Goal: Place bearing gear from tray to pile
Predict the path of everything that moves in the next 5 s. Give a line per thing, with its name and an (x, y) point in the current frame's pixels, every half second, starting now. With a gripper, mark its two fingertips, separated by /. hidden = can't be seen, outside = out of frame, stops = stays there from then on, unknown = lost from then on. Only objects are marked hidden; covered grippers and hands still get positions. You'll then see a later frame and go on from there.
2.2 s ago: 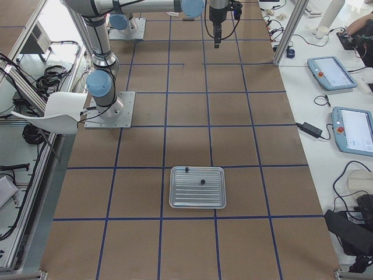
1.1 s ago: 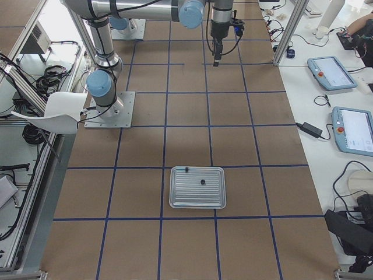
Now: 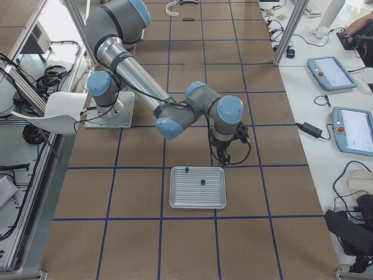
robot's right gripper: (214, 146)/(221, 163) (209, 172)/(217, 190) (203, 175)/(211, 191) (201, 175)/(209, 189) (201, 178)/(206, 186) (204, 177)/(207, 182) (219, 136)/(222, 141) (224, 88)/(226, 92) (210, 68)/(211, 72) (201, 58)/(201, 61) (204, 56)/(204, 64)

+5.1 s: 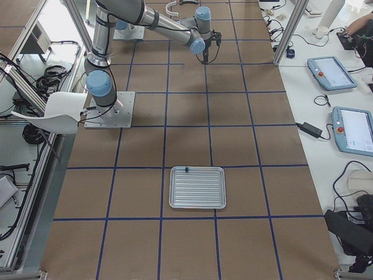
robot's left gripper: outside outside/(206, 3) (208, 25)/(210, 31) (207, 46)/(208, 54) (205, 55)/(206, 63) (202, 59)/(203, 66) (204, 61)/(204, 63) (208, 51)/(208, 53) (209, 26)/(209, 28) (205, 11)/(205, 12) (196, 5)/(196, 6)
robot's right gripper: (206, 56)/(206, 65) (217, 63)/(218, 73) (221, 88)/(225, 100) (211, 126)/(218, 140) (192, 157)/(203, 171) (183, 166)/(199, 173) (182, 167)/(194, 171) (183, 167)/(192, 171) (186, 169)/(188, 170) (189, 153)/(191, 155) (203, 110)/(205, 112)

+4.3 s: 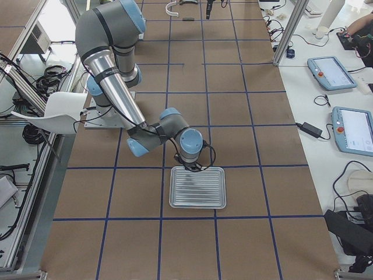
robot's left gripper: (208, 17)/(207, 19) (201, 6)/(200, 8) (194, 6)/(193, 8) (194, 9)/(194, 11) (200, 3)/(198, 7) (208, 5)/(207, 9) (210, 18)/(210, 24) (205, 36)/(207, 42) (200, 45)/(204, 51) (198, 51)/(203, 57) (197, 55)/(202, 60)
robot's right gripper: (186, 166)/(189, 168) (196, 132)/(198, 133) (205, 87)/(206, 88) (200, 58)/(201, 59) (198, 54)/(199, 55) (200, 51)/(203, 58) (210, 44)/(214, 54) (204, 42)/(206, 52) stops

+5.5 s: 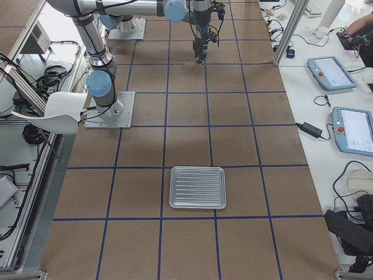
robot's left gripper: (196, 57)/(200, 63) (198, 60)/(199, 61) (203, 39)/(203, 40) (199, 12)/(199, 13) (191, 5)/(191, 6) (193, 9)/(193, 10) (194, 11)/(194, 12) (195, 10)/(195, 12) outside/(200, 4) outside outside

